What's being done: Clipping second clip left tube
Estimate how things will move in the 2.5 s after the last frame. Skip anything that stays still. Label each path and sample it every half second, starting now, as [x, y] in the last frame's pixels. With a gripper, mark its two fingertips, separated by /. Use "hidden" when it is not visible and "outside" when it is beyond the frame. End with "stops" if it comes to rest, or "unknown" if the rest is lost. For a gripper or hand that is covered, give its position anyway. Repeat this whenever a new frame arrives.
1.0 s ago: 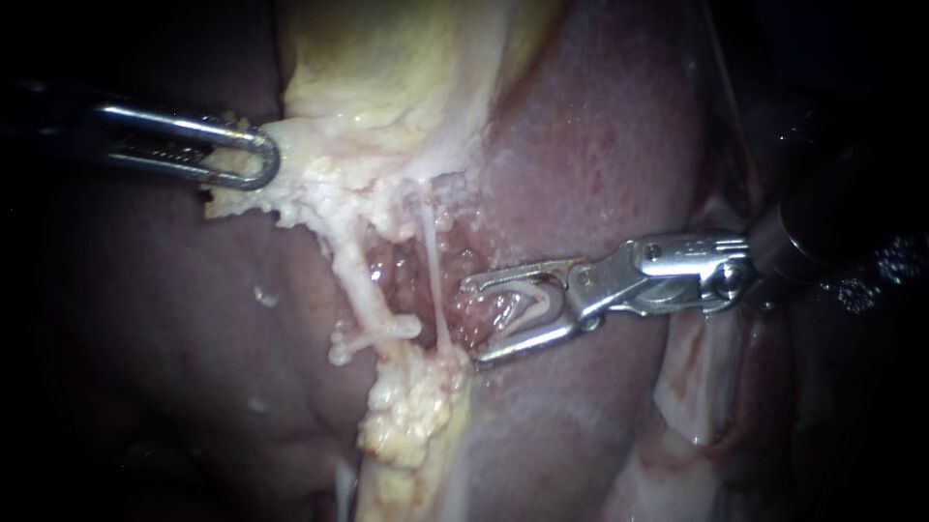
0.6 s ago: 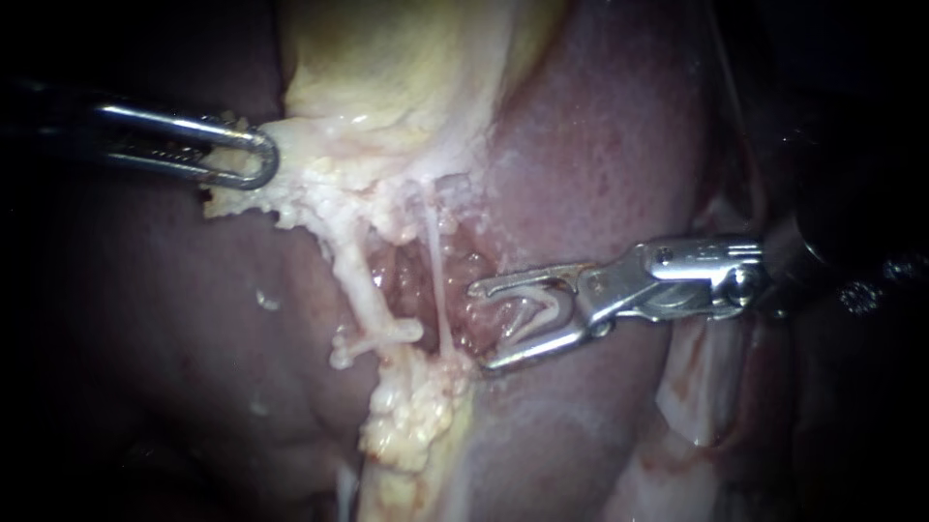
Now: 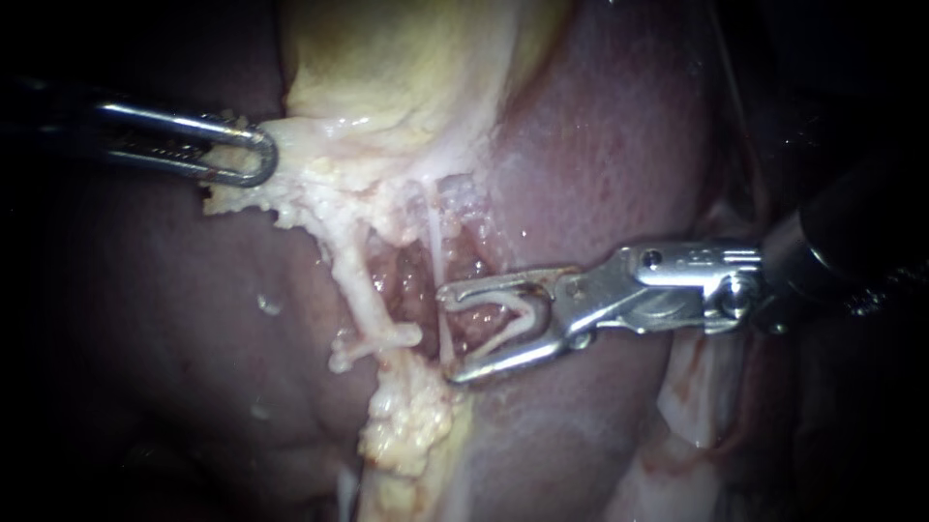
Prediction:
white surgical clip: [495, 323] [464, 319] [436, 320] [392, 330] [371, 354] [364, 380]
thick pale tissue tube: [363, 297] [363, 297] [360, 297] [356, 297] [354, 304] [351, 315]
right gripper: [438, 296]/[449, 377] [409, 284]/[418, 367] [385, 286]/[388, 371] [343, 300]/[342, 382] [319, 325]/[325, 407] [306, 351]/[319, 436]

